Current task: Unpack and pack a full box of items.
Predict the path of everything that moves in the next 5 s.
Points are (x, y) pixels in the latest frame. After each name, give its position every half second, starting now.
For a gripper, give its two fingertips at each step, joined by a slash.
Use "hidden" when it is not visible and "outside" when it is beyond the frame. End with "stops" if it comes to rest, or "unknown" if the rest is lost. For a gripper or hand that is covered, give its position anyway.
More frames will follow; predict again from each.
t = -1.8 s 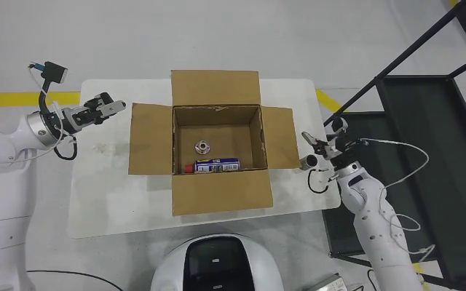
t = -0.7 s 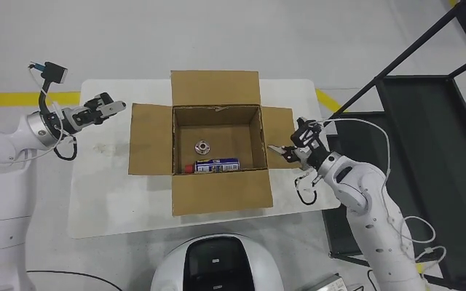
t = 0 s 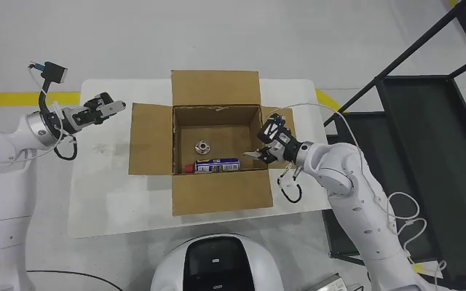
robot's left gripper: (118, 101)/(123, 106) (118, 101)/(123, 106) (118, 101)/(123, 106) (109, 97)/(116, 99) (104, 97)/(110, 99) (97, 94)/(103, 93) (97, 94)/(103, 93) (97, 94)/(103, 93) (97, 94)/(103, 93) (97, 94)/(103, 93) (91, 92)/(97, 88)
robot's right gripper: (243, 158)/(268, 122) (203, 151)/(221, 111) (200, 152)/(217, 112) (198, 155)/(211, 119) (197, 158)/(208, 125) (195, 161)/(205, 133) (194, 159)/(203, 139) (198, 155)/(202, 145) (200, 147)/(201, 145) (198, 141)/(199, 139) (201, 144)/(201, 142)

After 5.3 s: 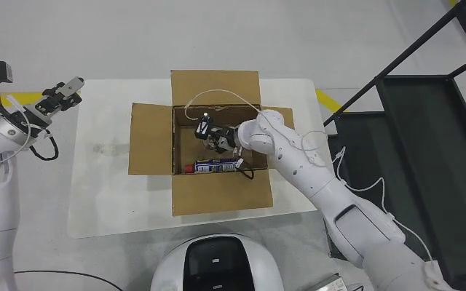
round metal flange: (210, 143) (221, 142) (225, 140) (264, 148) (302, 155) (318, 167) (318, 173) stops
robot's right gripper: (209, 144)/(210, 142) (223, 144)/(224, 141) (223, 143)/(224, 140) (254, 140)/(256, 138) (303, 154)/(305, 152) (323, 167)/(325, 166) (316, 172)/(318, 171) (315, 160)/(342, 157) (278, 152)/(305, 121) (266, 149)/(291, 117) (228, 156)/(240, 114)

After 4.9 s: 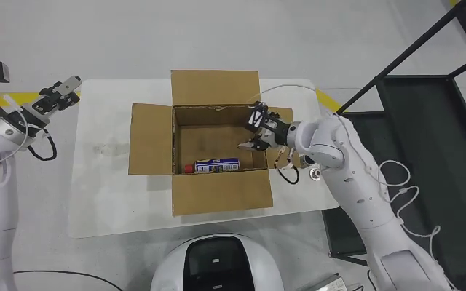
blue spray can with red cap: (213, 166) (213, 166) (213, 166) (213, 166) (212, 163) (211, 159) (209, 154) (209, 144) (214, 140) (220, 139) (246, 131)
robot's right gripper: (238, 150)/(256, 110) (216, 161)/(222, 123) (215, 161)/(221, 123) (216, 171)/(215, 136) (212, 175)/(213, 141) (210, 174)/(212, 142) (206, 167)/(206, 151) (205, 153)/(205, 137) (205, 150)/(205, 133) (213, 154)/(216, 135) (241, 145)/(252, 125)

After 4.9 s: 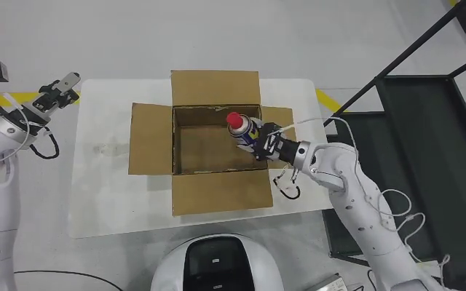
blue spray can with red cap: (242, 131) (261, 131) (276, 129) (314, 144) (323, 162) (315, 186) (307, 180) stops
robot's right gripper: (236, 147)/(245, 126) (245, 144)/(258, 126) (251, 139)/(265, 122) (311, 156)/(329, 147) (312, 163)/(329, 154) (304, 186)/(320, 178) (298, 179)/(313, 173) (294, 179)/(312, 173) (293, 201)/(324, 186) (287, 187)/(317, 172) (298, 181)/(311, 174)

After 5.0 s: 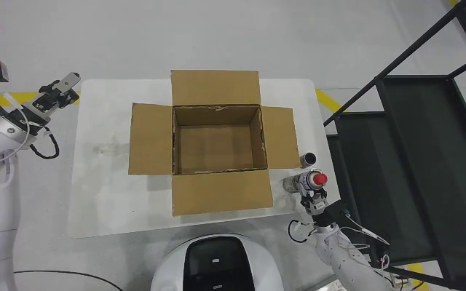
blue spray can with red cap: (304, 182) (313, 179) (320, 177) (313, 172) (276, 147) (242, 142) (228, 147) (216, 159) (211, 165) stops
robot's right gripper: (298, 181)/(311, 174) (324, 193)/(340, 181) (309, 185)/(326, 166) (309, 185)/(326, 166) (268, 161)/(283, 134) (230, 157)/(236, 133) (223, 163)/(227, 141) (219, 173)/(225, 132) (240, 165)/(261, 117) (283, 171)/(311, 133) (296, 159)/(328, 133)

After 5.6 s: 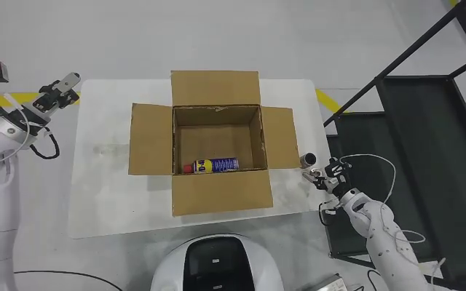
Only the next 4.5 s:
round metal flange: (315, 175) (315, 174) (315, 174) (315, 174) (318, 172) (320, 170) (316, 171) (300, 160) (280, 151) (272, 144)
robot's right gripper: (301, 175)/(330, 159) (301, 175)/(330, 161) (304, 174)/(322, 166) (307, 174)/(321, 168) (314, 170)/(319, 168) (317, 167)/(320, 166) (320, 170)/(321, 169) (307, 156)/(308, 155) (276, 143)/(277, 141) (272, 140)/(273, 138)

